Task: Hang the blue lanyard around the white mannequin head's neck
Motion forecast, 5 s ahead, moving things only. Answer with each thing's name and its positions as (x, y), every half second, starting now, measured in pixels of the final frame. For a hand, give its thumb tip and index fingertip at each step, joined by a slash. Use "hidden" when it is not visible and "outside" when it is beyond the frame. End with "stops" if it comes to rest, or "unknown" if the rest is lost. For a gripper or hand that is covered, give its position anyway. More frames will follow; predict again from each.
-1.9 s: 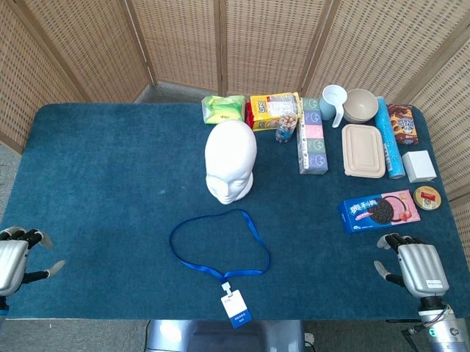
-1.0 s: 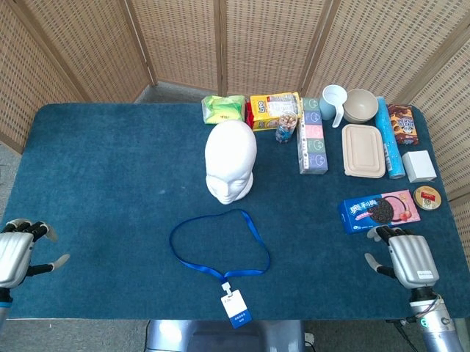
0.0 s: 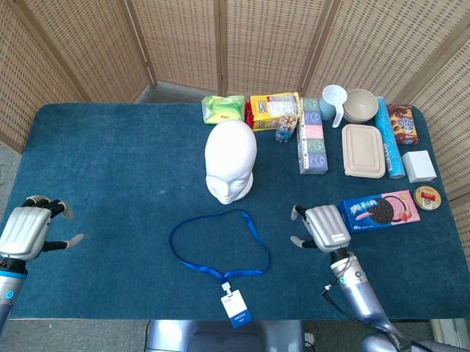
left robot hand: (83, 235)/(73, 219) (86, 228)/(75, 212) (88, 227)/(78, 212) (90, 226)/(79, 210) (91, 226)/(81, 210) (93, 226)/(82, 210) (95, 226)/(85, 211) (96, 227)/(86, 212) (94, 228)/(85, 214) stops
right robot hand: (291, 238)/(292, 219) (272, 243)/(272, 225) (255, 246)/(256, 230) (250, 242)/(251, 227) (254, 243)/(255, 228) (258, 241)/(261, 227) (268, 235)/(271, 222) (273, 228)/(276, 219) (271, 226)/(274, 220) (269, 225)/(271, 221) (267, 224)/(270, 220)

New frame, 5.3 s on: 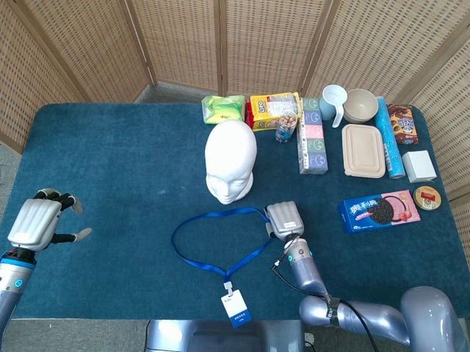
left robot hand: (91, 229)/(81, 214) (98, 230)/(88, 214) (123, 228)/(116, 212) (156, 226)/(150, 214) (175, 228)/(169, 220) (178, 228)/(172, 220) stops
right robot hand: (267, 224)/(269, 219) (265, 225)/(267, 220) (264, 227)/(266, 223) (264, 230)/(266, 225) (265, 232)/(268, 227) (267, 233)/(270, 228) (269, 233)/(271, 229) (271, 233)/(273, 229) stops

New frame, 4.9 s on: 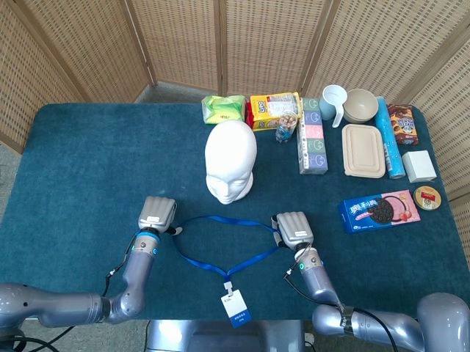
blue lanyard with badge: (228, 265) (228, 265) (228, 265) (228, 265) (228, 265) (228, 264) (228, 261) (228, 259) (228, 257) (223, 252) (213, 242)
left robot hand: (181, 228)/(173, 221) (180, 226)/(173, 220) (181, 224)/(174, 219) (182, 226)/(174, 219) (179, 224)/(173, 219) (177, 220)/(174, 217) (177, 217)/(174, 215) (176, 216)/(173, 214) (174, 214)/(171, 211) (170, 210)/(166, 207) (165, 203)/(161, 201)
right robot hand: (274, 232)/(275, 229) (275, 232)/(276, 228) (275, 232)/(277, 228) (276, 232)/(278, 229) (276, 232)/(278, 229) (277, 232)/(278, 229) (278, 231)/(279, 227) (279, 230)/(280, 226) (277, 229)/(278, 226) (268, 230)/(268, 226) (254, 231)/(253, 227)

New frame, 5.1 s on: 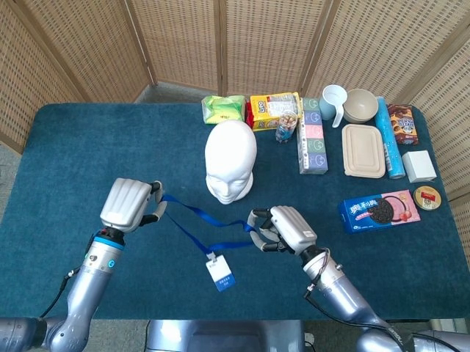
blue lanyard with badge: (211, 240) (215, 215) (221, 192) (227, 171) (228, 160) (229, 156) (233, 160) (242, 172) (236, 192) stops
left robot hand: (164, 202)/(160, 200) (172, 181)/(166, 180) (178, 161)/(172, 159) (182, 142)/(176, 140) (177, 130)/(171, 130) (173, 126)/(166, 127) (176, 132)/(170, 133) (184, 136)/(178, 134) (185, 143)/(175, 130) (175, 153)/(166, 132) (135, 178)/(126, 155)
right robot hand: (251, 232)/(250, 227) (254, 201)/(254, 196) (262, 168)/(263, 162) (271, 138)/(272, 132) (279, 124)/(281, 118) (284, 121)/(286, 115) (283, 123)/(285, 117) (278, 127)/(279, 121) (269, 131)/(267, 123) (272, 128)/(271, 113) (311, 147)/(311, 130)

